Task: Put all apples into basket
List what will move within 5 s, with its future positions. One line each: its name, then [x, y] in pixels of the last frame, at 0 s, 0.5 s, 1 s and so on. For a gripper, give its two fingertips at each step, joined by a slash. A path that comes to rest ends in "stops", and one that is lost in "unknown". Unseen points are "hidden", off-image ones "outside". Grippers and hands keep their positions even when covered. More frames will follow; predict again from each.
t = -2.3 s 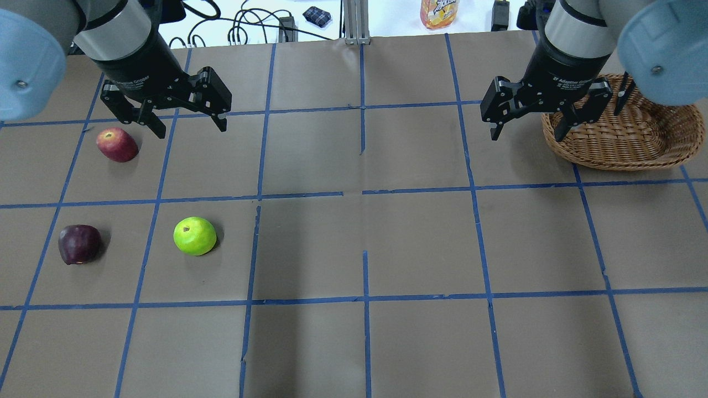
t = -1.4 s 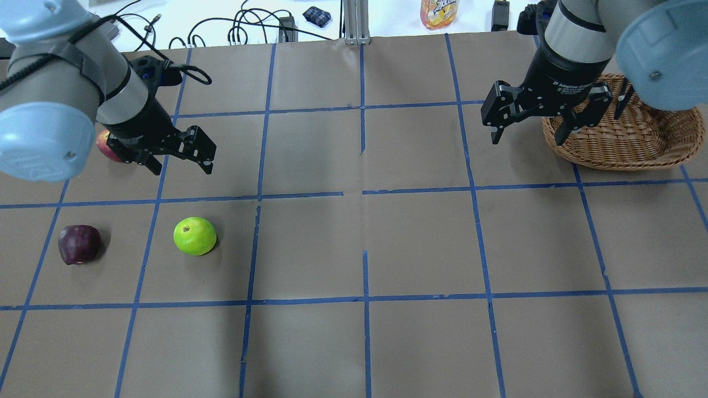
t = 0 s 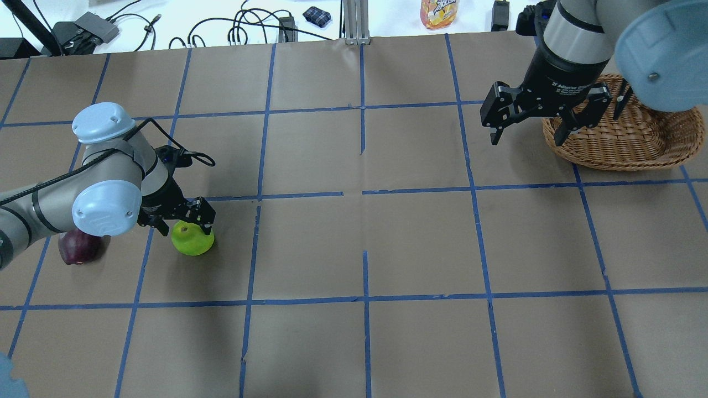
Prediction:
green apple: [195, 235] [197, 229] [232, 206] [312, 180] [354, 182] [361, 186] stops
robot's left gripper: [172, 233]/[210, 232] [176, 231]/[211, 230] [215, 202]/[251, 194] [307, 177]/[342, 165] [341, 185]/[375, 176] [335, 182]/[373, 172] [271, 160]/[314, 155] [165, 159]/[211, 162] [92, 186]/[131, 195] [49, 221]/[86, 231] [65, 231]/[99, 241]
robot's right gripper: [495, 140]/[553, 142] [495, 140]/[553, 142] [495, 141]/[553, 142] [495, 141]/[553, 142] [494, 141]/[552, 142] [488, 145]/[543, 147] [458, 142]/[509, 145] [393, 150]/[438, 155] [360, 159]/[402, 166] [340, 163]/[378, 172] [341, 171]/[378, 179]

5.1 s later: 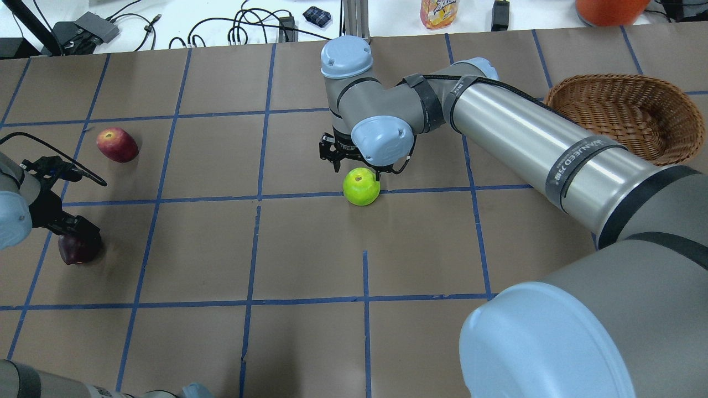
green apple: [362, 186] [360, 186] [370, 178] [415, 155] [508, 141] [601, 126] [669, 115] [665, 129] stops
dark purple apple: [80, 244] [90, 236] [110, 221] [158, 200] [230, 197] [303, 194] [356, 191] stops
robot's left gripper: [66, 231]/[100, 241] [74, 230]/[105, 240] [97, 211]/[126, 218] [147, 188]/[181, 187] [251, 176]/[286, 171] [332, 184]/[362, 177] [337, 185]/[373, 176] [299, 159]/[339, 148] [220, 125]/[264, 119] [142, 114]/[182, 116] [102, 116]/[137, 121]
robot's right gripper: [341, 171]/[379, 179] [344, 180]/[380, 188] [346, 180]/[380, 186] [400, 141]/[439, 147] [540, 107]/[585, 105] [623, 109]/[665, 101] [651, 119]/[690, 108] [646, 130]/[683, 119] [647, 128]/[689, 116] [623, 113]/[667, 106] [527, 111]/[575, 110]

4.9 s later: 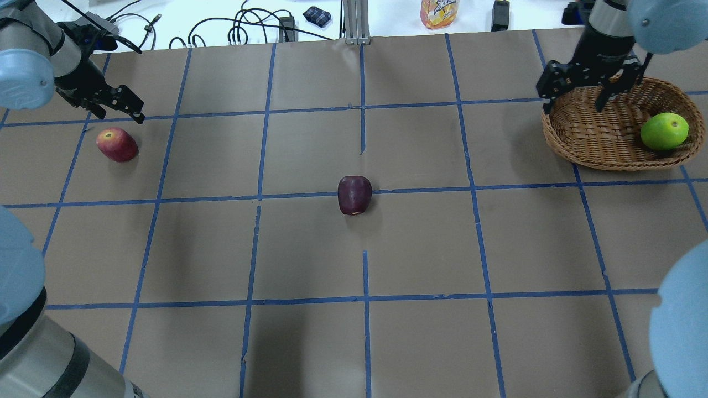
dark purple apple: [354, 195] [354, 195] [354, 195] [354, 195] [354, 195] [354, 195] [376, 176] [432, 151] [509, 139] [585, 126] [626, 121]
red apple: [116, 145] [116, 145] [116, 145] [117, 144] [121, 142] [136, 139] [181, 140] [233, 149] [285, 162] [337, 175] [366, 182]
robot's left gripper: [106, 117]/[142, 120] [89, 122]/[123, 128] [96, 131]/[128, 137] [97, 140]/[129, 146] [103, 143]/[128, 148] [120, 138]/[146, 141] [162, 141]/[191, 138] [235, 147]/[265, 142] [322, 168]/[354, 165] [343, 186]/[375, 185] [336, 177]/[376, 175]
robot's right gripper: [548, 111]/[595, 108] [428, 129]/[474, 133] [356, 154]/[397, 161] [334, 172]/[373, 180] [335, 181]/[373, 188] [338, 187]/[373, 195] [349, 174]/[381, 181] [440, 125]/[477, 132] [561, 105]/[599, 105] [598, 113]/[634, 109] [613, 120]/[648, 114]

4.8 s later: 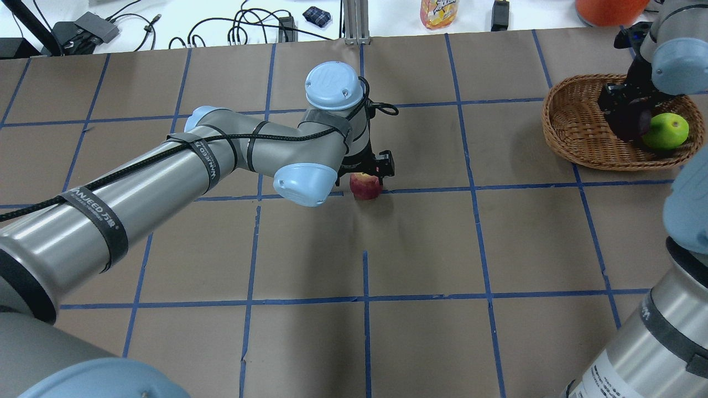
dark purple apple: [628, 119] [624, 122] [624, 131] [627, 139] [627, 139] hidden hidden [627, 139] [627, 139] hidden [627, 139]
red apple: [366, 182] [366, 182] [366, 181] [366, 181] [366, 181] [366, 181] [366, 181] [365, 180] [369, 170] [419, 139] [507, 115]
robot's left gripper: [341, 182]/[378, 180] [320, 169]/[363, 167] [255, 163]/[305, 160] [186, 157]/[243, 152] [162, 150]/[222, 143] [156, 151]/[217, 144] [158, 130]/[216, 127] [159, 103]/[216, 100] [165, 106]/[221, 103] [163, 125]/[219, 120] [161, 134]/[218, 128]
robot's right gripper: [610, 117]/[645, 111] [612, 122]/[652, 115] [603, 114]/[646, 107] [506, 107]/[551, 106] [417, 124]/[460, 133] [364, 149]/[403, 160] [350, 168]/[387, 178] [348, 178]/[384, 187] [353, 169]/[382, 176] [395, 134]/[427, 142] [496, 110]/[533, 113]

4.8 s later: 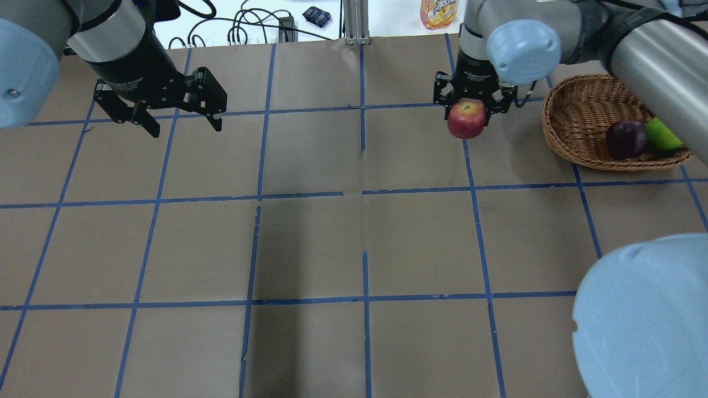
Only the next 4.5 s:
red apple: [466, 119] [561, 109] [594, 109] [591, 120] [589, 124] stops
robot's right gripper: [451, 117]/[486, 122] [545, 110]/[583, 107] [574, 112]/[610, 107] [572, 125]/[605, 120] [575, 131]/[616, 126] [574, 117]/[620, 111] [509, 108]/[562, 110] [476, 124]/[535, 125] [496, 128]/[557, 129] [502, 142]/[564, 145]

